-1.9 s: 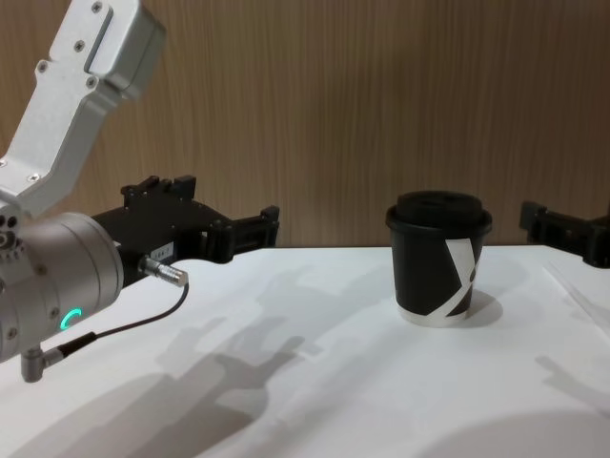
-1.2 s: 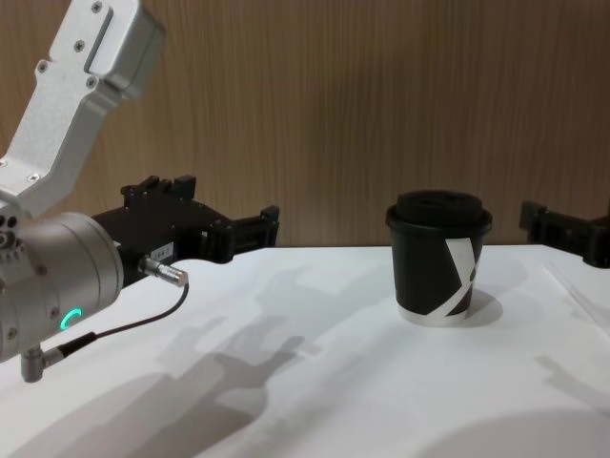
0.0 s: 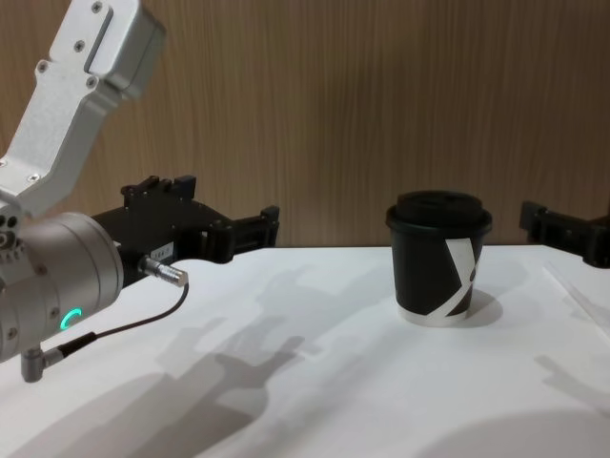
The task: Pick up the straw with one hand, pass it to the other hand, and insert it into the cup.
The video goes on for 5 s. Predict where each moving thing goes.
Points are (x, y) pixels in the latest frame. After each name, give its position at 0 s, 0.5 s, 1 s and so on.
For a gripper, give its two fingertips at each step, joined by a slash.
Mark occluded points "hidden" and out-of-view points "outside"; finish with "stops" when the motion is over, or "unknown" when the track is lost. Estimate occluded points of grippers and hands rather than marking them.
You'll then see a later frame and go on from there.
right gripper: (526, 216)/(608, 193) (539, 221)/(608, 199) (560, 242)/(608, 221) (556, 268)/(608, 245) (553, 282)/(608, 260) (556, 290)/(608, 268) (558, 300)/(608, 279) (560, 309)/(608, 288) (563, 319)/(608, 299) (567, 325)/(608, 305) (568, 329)/(608, 309)

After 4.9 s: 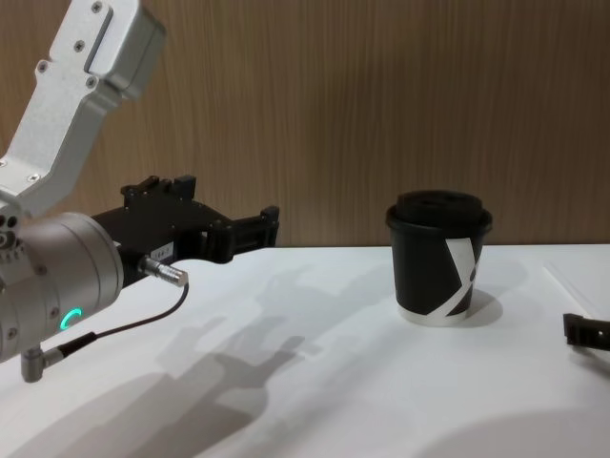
white straw: (596, 318) (596, 318) (596, 318) (596, 318) (591, 305) (586, 293) (583, 242) (564, 160) (529, 107) (489, 75) (461, 53)
right gripper: (568, 328)/(608, 308) (567, 333)/(608, 314) (568, 337)/(608, 319) (587, 335)/(608, 323) (597, 323)/(608, 316) (606, 312)/(608, 308) (608, 264)/(608, 261) (601, 190)/(607, 187) (576, 144)/(586, 140) (544, 117)/(553, 112) (518, 97)/(527, 91)

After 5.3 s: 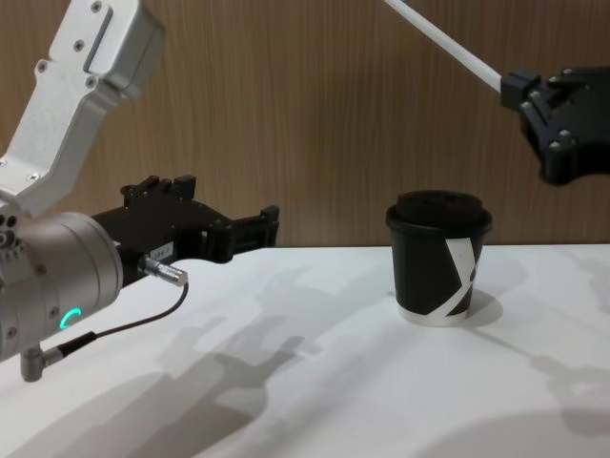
left gripper: (190, 186)/(273, 225) (201, 169)/(283, 198) (225, 141)/(302, 148) (266, 122)/(337, 102) (300, 112)/(366, 62) (323, 88)/(377, 22) (350, 68)/(382, 8) (375, 52)/(392, 0) (395, 45)/(409, 0) (408, 43)/(420, 0) (414, 40)/(426, 0)

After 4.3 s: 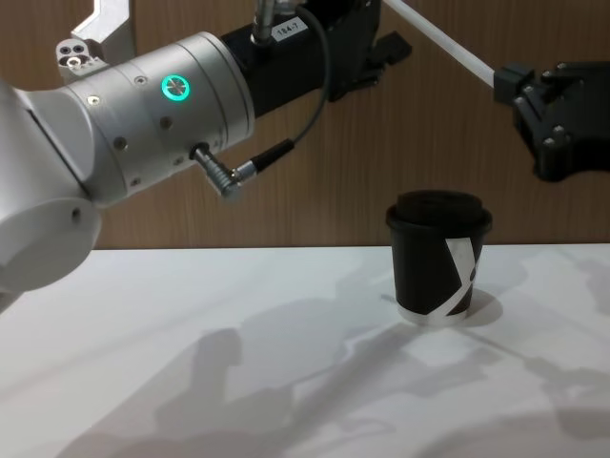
white straw: (451, 47) (452, 47) (452, 47) (453, 48) (455, 47) (456, 47) (458, 47) (458, 54) (444, 64) (431, 54) (426, 41)
left gripper: (405, 45)/(417, 0) (411, 41)/(423, 0) (417, 37)/(429, 0) (423, 32)/(434, 0) (426, 22)/(433, 0) (428, 13)/(433, 0) (430, 7)/(433, 0) (428, 10)/(433, 3) (417, 8)/(424, 3) (407, 3)/(417, 0) (408, 0)/(418, 0)
right gripper: (500, 85)/(510, 79) (500, 85)/(510, 79) (500, 85)/(510, 79) (500, 85)/(510, 79) (500, 85)/(510, 79) (500, 85)/(510, 79) (490, 90)/(513, 73) (468, 104)/(525, 58) (457, 113)/(536, 50) stops

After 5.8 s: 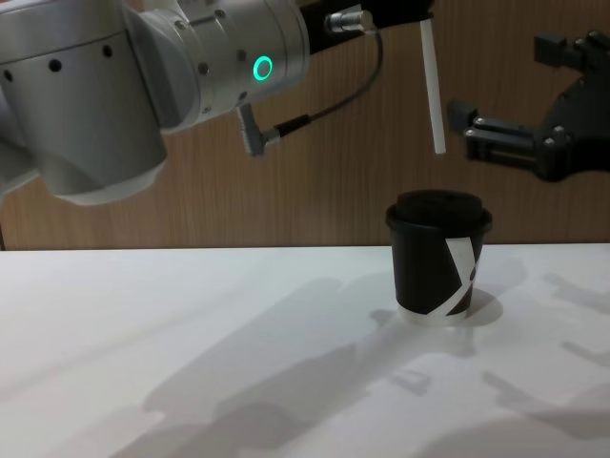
white straw: (429, 50) (436, 55) (442, 65) (447, 76) (445, 85) (443, 92) (445, 90) (447, 91) (448, 92) (448, 101) (450, 112)
left gripper: (421, 0)/(432, 0) (431, 2)/(441, 2) (438, 11)/(449, 12) (444, 23)/(456, 25) (443, 35)/(454, 38) (441, 45)/(453, 48) (444, 43)/(455, 46) (445, 43)/(457, 46) (447, 44)/(458, 47) (447, 54)/(458, 57) (446, 61)/(462, 64)

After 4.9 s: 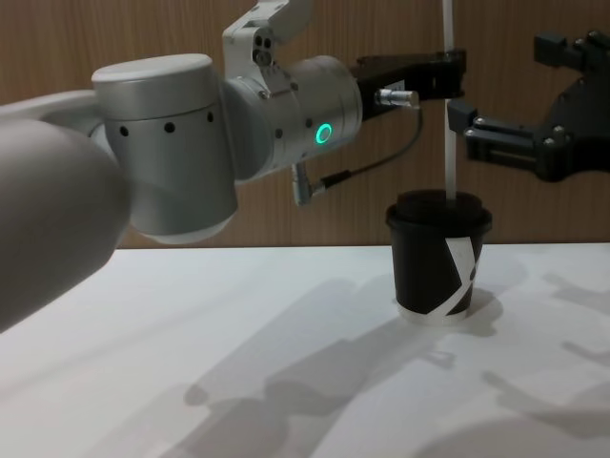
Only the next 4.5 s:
white straw: (450, 108) (449, 130) (454, 156) (460, 182) (462, 193) stops
left gripper: (449, 59)/(460, 62) (436, 69)/(470, 72) (429, 70)/(484, 73) (422, 70)/(499, 75) (419, 72)/(505, 76) (413, 71)/(495, 76) (398, 75)/(478, 81) (418, 58)/(497, 61) (436, 44)/(515, 44) (440, 43)/(520, 44)
right gripper: (455, 114)/(539, 49) (455, 114)/(539, 49) (455, 114)/(539, 49) (455, 114)/(539, 49) (455, 114)/(539, 49) (455, 88)/(546, 29) (457, 45)/(553, 0) (475, 9)/(574, 0) (486, 0)/(586, 0) (489, 0)/(590, 0)

